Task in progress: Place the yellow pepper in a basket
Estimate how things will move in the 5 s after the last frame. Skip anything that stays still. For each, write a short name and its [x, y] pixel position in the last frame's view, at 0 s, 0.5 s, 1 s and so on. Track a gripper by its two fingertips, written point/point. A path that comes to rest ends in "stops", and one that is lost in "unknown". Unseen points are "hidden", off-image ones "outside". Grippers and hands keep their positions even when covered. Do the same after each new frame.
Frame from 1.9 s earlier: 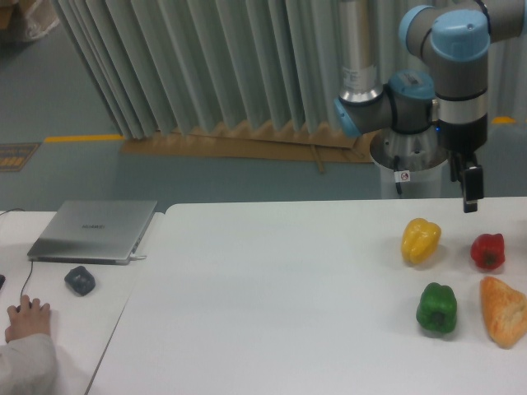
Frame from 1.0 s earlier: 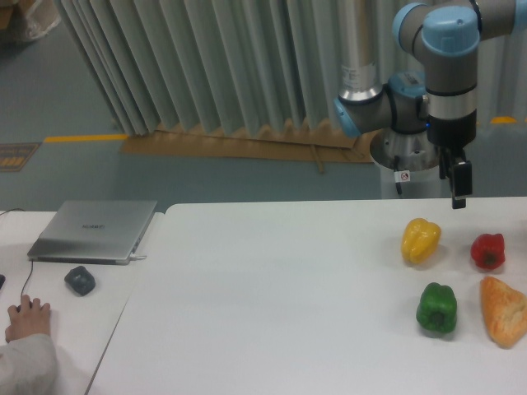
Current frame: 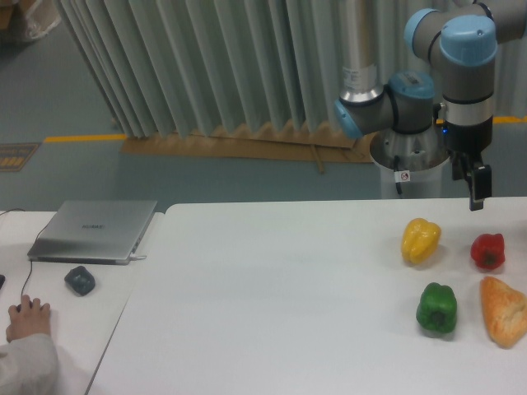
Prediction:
gripper: [474, 207]/[458, 180] [477, 206]/[461, 178] [494, 208]/[475, 181] [492, 204]/[446, 192] [470, 219]/[434, 201] [463, 229]/[426, 212] [442, 241]/[408, 223] [437, 242]/[405, 224] [443, 245]/[411, 226] [439, 247]/[408, 228] [437, 246]/[423, 237]

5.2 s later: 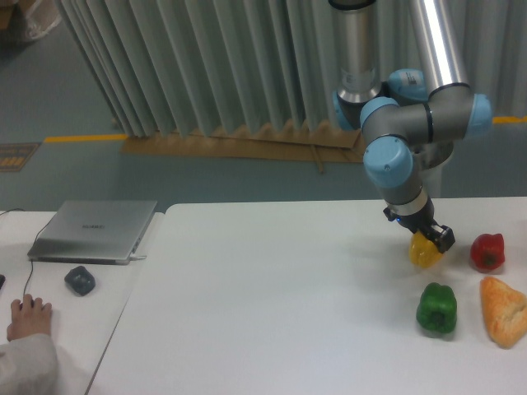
yellow bell pepper: [427, 246] [468, 232] [509, 218] hidden hidden hidden hidden hidden hidden hidden hidden
gripper: [437, 246]/[424, 238] [470, 232]/[456, 223] [524, 222]/[511, 211] outside outside outside outside outside outside outside outside/[525, 241]

